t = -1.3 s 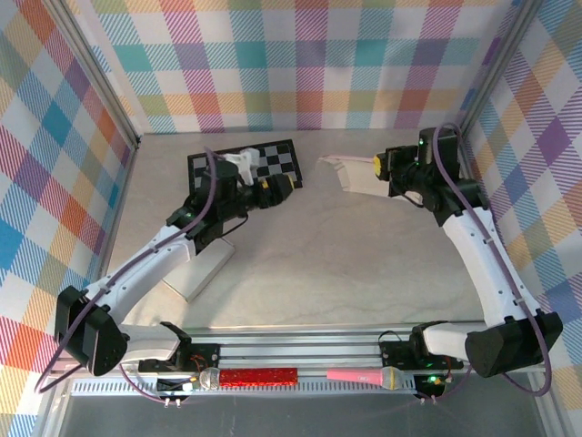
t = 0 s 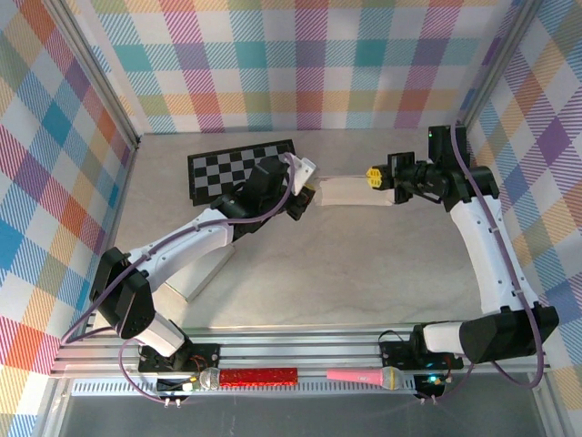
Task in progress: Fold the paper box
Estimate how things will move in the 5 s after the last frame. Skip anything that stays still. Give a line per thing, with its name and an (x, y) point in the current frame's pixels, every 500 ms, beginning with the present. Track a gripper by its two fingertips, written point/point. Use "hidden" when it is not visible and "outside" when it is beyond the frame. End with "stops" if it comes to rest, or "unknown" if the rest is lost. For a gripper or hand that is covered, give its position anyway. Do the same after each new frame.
pink and white paper box: (356, 191) (353, 201) (349, 211) (346, 219) (345, 218) (344, 218) (345, 222) (349, 231) (340, 228) (333, 226) (332, 224)
robot's left gripper: (311, 189)/(311, 190) (305, 196)/(306, 196) (303, 214)/(304, 214) (304, 214)/(304, 214) (303, 214)/(304, 214) (303, 214)/(303, 214) (290, 208)/(309, 212) (255, 213)/(272, 208) (243, 238)/(259, 233) (249, 243)/(260, 241) (257, 246)/(268, 245)
robot's right gripper: (369, 176)/(369, 176) (385, 142)/(386, 168) (351, 157)/(359, 180) (328, 160)/(336, 178) (328, 167)/(332, 174) (331, 169)/(332, 171) (336, 176)/(336, 176) (337, 181)/(337, 181) (316, 188)/(316, 188) (308, 196)/(308, 196) (311, 200)/(311, 200)

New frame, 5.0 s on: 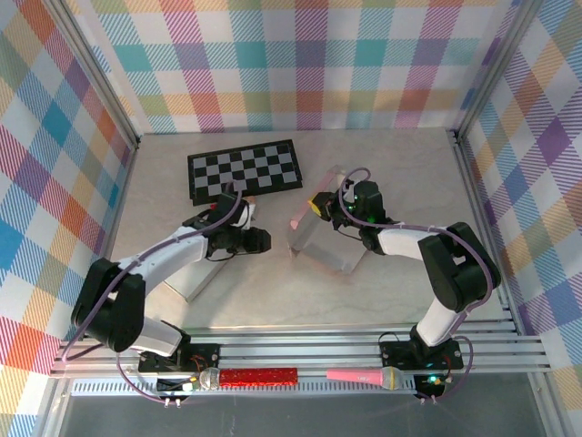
robot's left gripper: (257, 246)/(269, 245) (274, 243)/(287, 246) (281, 242)/(293, 245) (284, 237)/(294, 240) (288, 234)/(295, 236) (290, 233)/(296, 234) (289, 229)/(296, 229) (288, 228)/(294, 228) (289, 223)/(291, 223) (290, 218)/(290, 218) (290, 217)/(290, 217)

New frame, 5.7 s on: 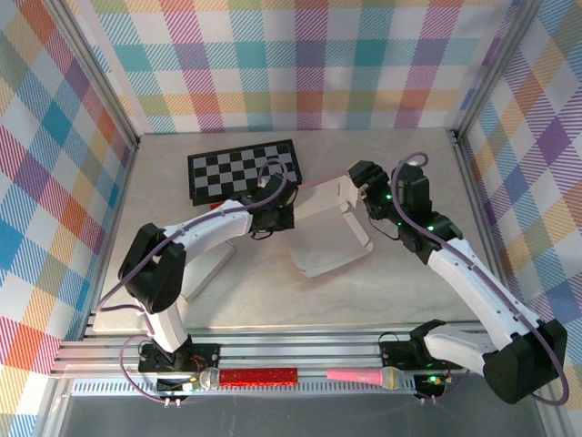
pink and white paper box: (325, 226) (321, 235) (317, 241) (318, 242) (319, 242) (320, 241) (320, 241) (321, 231) (323, 219) (325, 207) (322, 197)
robot's left gripper: (282, 220)/(282, 220) (275, 224)/(275, 224) (273, 233)/(273, 233) (275, 230)/(275, 230) (277, 232)/(277, 232) (275, 230)/(280, 230) (278, 227)/(278, 227) (277, 227)/(278, 227) (277, 215)/(278, 215) (283, 207)/(283, 207) (283, 196)/(283, 196)
robot's right gripper: (351, 170)/(361, 190) (359, 190)/(372, 208) (330, 201)/(339, 221) (312, 188)/(316, 200) (312, 196)/(312, 196) (312, 197)/(312, 197) (313, 197)/(313, 197) (312, 192)/(315, 203) (362, 140)/(370, 158) (391, 159)/(398, 169) (361, 151)/(365, 160)

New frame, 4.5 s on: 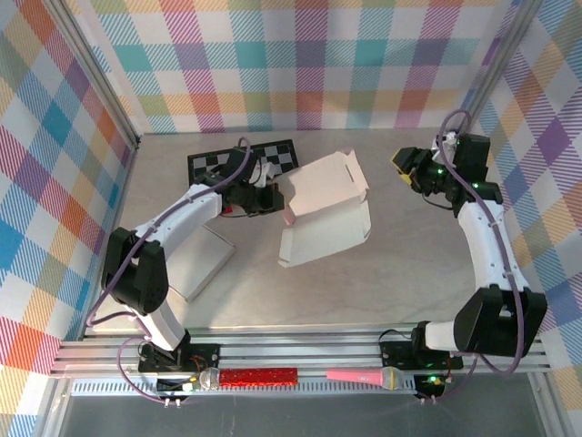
pink and white paper box: (325, 207) (322, 197) (319, 188) (317, 190) (317, 193) (322, 195) (327, 199) (330, 203) (333, 205) (335, 206) (328, 220)
robot's left gripper: (283, 207)/(283, 207) (283, 196)/(283, 196) (286, 197)/(286, 197) (284, 201)/(284, 201) (281, 201)/(281, 201) (281, 205)/(282, 204) (286, 209)/(286, 209) (286, 209)/(287, 209) (290, 205)/(291, 205) (289, 206)/(290, 206) (286, 222)/(287, 222)
robot's right gripper: (391, 159)/(397, 169) (360, 151)/(364, 160) (347, 152)/(351, 158) (339, 162)/(346, 164) (334, 168)/(343, 166) (341, 169)/(345, 168) (348, 172)/(352, 170) (349, 171)/(352, 169) (358, 167)/(358, 167) (356, 178)/(362, 177) (356, 199)/(356, 199)

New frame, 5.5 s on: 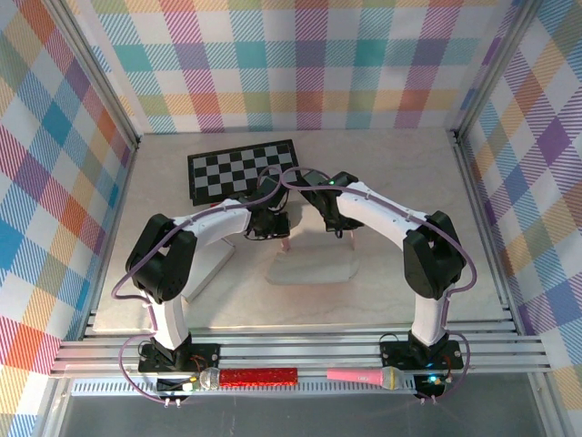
pink and white paper box: (315, 242) (312, 238) (310, 237) (307, 236) (307, 235) (307, 234) (307, 233) (308, 234) (313, 239) (339, 242) (341, 248)
robot's left gripper: (280, 233)/(283, 232) (282, 227)/(282, 227) (277, 228)/(283, 227) (279, 222)/(279, 222) (274, 222)/(280, 222) (274, 217)/(284, 216) (279, 215)/(280, 215) (276, 215)/(278, 215) (270, 210)/(283, 209) (249, 204)/(261, 200) (259, 258)/(268, 254)
robot's right gripper: (353, 221)/(353, 221) (351, 220)/(351, 220) (350, 221)/(350, 221) (347, 220)/(347, 220) (346, 222)/(347, 222) (347, 223)/(347, 223) (346, 222)/(346, 222) (345, 222)/(345, 222) (345, 225)/(346, 225) (368, 249)/(368, 249) (357, 286)/(357, 287)

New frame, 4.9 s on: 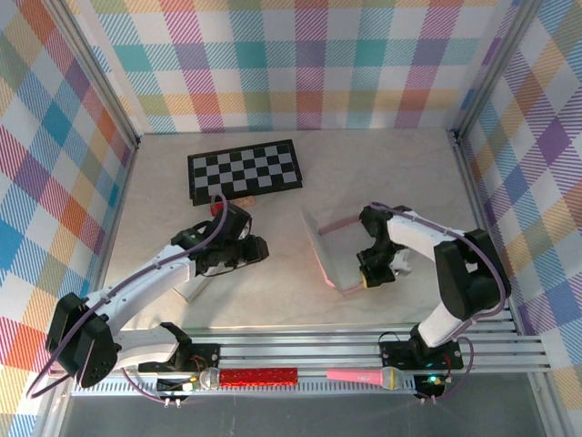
pink and white paper box: (346, 251) (323, 236) (322, 235) (322, 235) (325, 232) (330, 225) stops
robot's left gripper: (254, 256)/(264, 252) (271, 255)/(281, 251) (279, 242)/(289, 238) (281, 241)/(290, 237) (267, 237)/(277, 234) (256, 247)/(267, 246) (259, 237)/(271, 237) (274, 210)/(285, 212) (277, 210)/(288, 212) (284, 205)/(292, 206) (287, 203)/(292, 204)
robot's right gripper: (366, 285)/(366, 285) (338, 256)/(344, 276) (301, 216)/(317, 223) (286, 219)/(295, 220) (311, 201)/(311, 201) (334, 187)/(335, 188) (326, 164)/(339, 180) (364, 187)/(383, 188) (361, 203)/(377, 201) (361, 202)/(372, 200) (362, 200)/(372, 198)

